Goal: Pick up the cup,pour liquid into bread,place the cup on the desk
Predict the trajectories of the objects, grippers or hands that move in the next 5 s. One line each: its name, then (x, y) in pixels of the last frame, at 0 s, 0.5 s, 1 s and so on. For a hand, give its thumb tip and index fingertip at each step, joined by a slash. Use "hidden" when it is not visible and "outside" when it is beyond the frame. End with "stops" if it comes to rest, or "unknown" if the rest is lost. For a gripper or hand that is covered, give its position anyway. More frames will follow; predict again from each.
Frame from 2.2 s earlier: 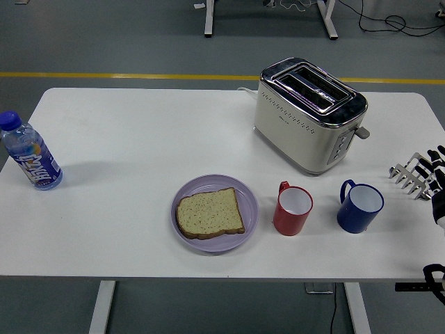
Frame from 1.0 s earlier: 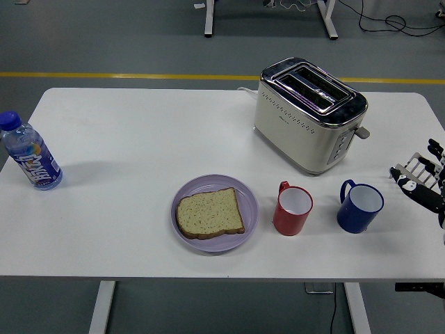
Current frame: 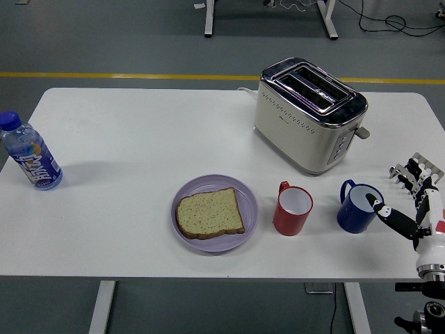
five-fingered robot hand: (367, 195)/(410, 160) (362, 203)/(402, 168) (359, 208)/(398, 173) (356, 212)/(395, 176) (352, 213)/(390, 178) (347, 212)/(385, 177) (343, 211)/(380, 177) (340, 210)/(377, 176) (338, 208)/(375, 175) (338, 209)/(373, 177) (337, 209)/(371, 177)

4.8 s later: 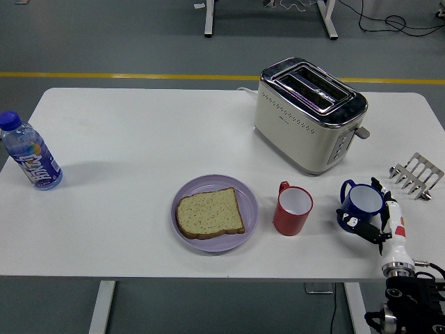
blue mug: (359, 207) (358, 207) (359, 206) (362, 205) (362, 205) (364, 205) (367, 199) (372, 186) (373, 176) (364, 163) (334, 152)
five-fingered robot hand: (337, 210)/(372, 178) (336, 207)/(369, 176) (339, 205)/(373, 175) (341, 203)/(370, 178) (343, 202)/(367, 181) (344, 200)/(367, 182) (349, 195)/(372, 177) (353, 183)/(378, 164) (354, 175)/(377, 152) (340, 165)/(363, 137) (310, 157)/(332, 125)

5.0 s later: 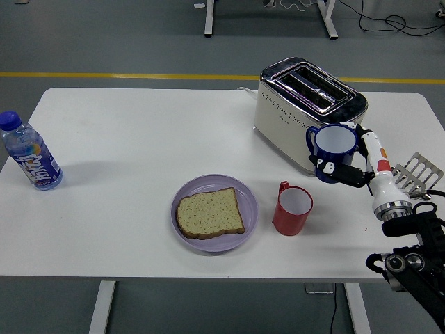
blue mug: (334, 152) (296, 140) (278, 136) (268, 137) (261, 137) (255, 139) (253, 137) (255, 133) (251, 135) (245, 135) (254, 132)
five-fingered robot hand: (310, 157)/(332, 125) (273, 150)/(292, 113) (257, 151)/(270, 111) (248, 153)/(257, 111) (246, 155)/(247, 112) (244, 158)/(237, 116) (245, 157)/(233, 116) (246, 152)/(235, 112) (240, 155)/(231, 112) (228, 154)/(230, 109) (234, 145)/(244, 102)

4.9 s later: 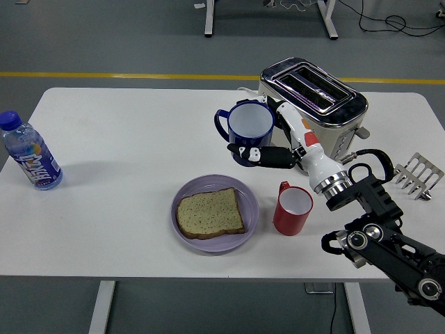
blue mug: (250, 132) (273, 130) (312, 126) (358, 131) (384, 151) (393, 162) (390, 173) (389, 180) (387, 185) (381, 189) (377, 193)
five-fingered robot hand: (229, 147)/(238, 102) (253, 140)/(267, 99) (290, 132)/(309, 95) (336, 133)/(360, 101) (363, 150)/(389, 123) (372, 161)/(400, 136) (369, 172)/(397, 147) (367, 178)/(395, 155) (365, 183)/(393, 160) (361, 187)/(388, 164) (357, 191)/(383, 168)

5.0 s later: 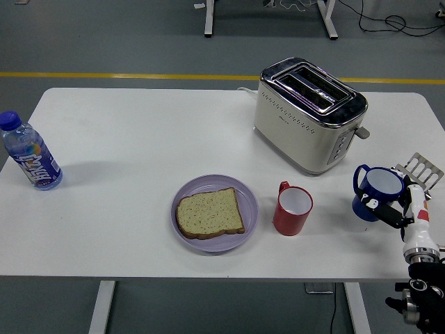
blue mug: (377, 193) (370, 198) (365, 202) (362, 202) (360, 198) (361, 199) (361, 201) (361, 202) (362, 203) (363, 207) (361, 207)
five-fingered robot hand: (357, 191)/(383, 168) (349, 196)/(375, 173) (344, 200)/(369, 178) (341, 199)/(366, 178) (340, 197)/(365, 175) (341, 198)/(365, 175) (341, 199)/(365, 178) (341, 201)/(366, 179) (342, 202)/(366, 180) (343, 204)/(366, 183) (341, 205)/(364, 184)

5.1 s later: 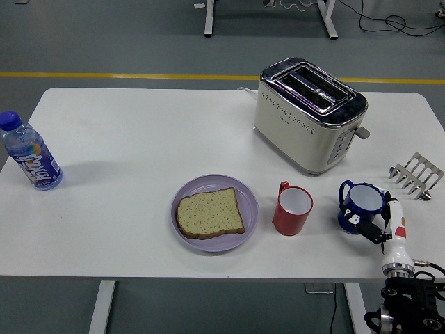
five-fingered robot hand: (340, 205)/(364, 184) (339, 205)/(362, 183) (336, 205)/(359, 182) (335, 205)/(358, 182) (336, 206)/(360, 181) (336, 207)/(365, 179) (336, 207)/(368, 177) (337, 207)/(372, 173) (337, 207)/(373, 173) stops

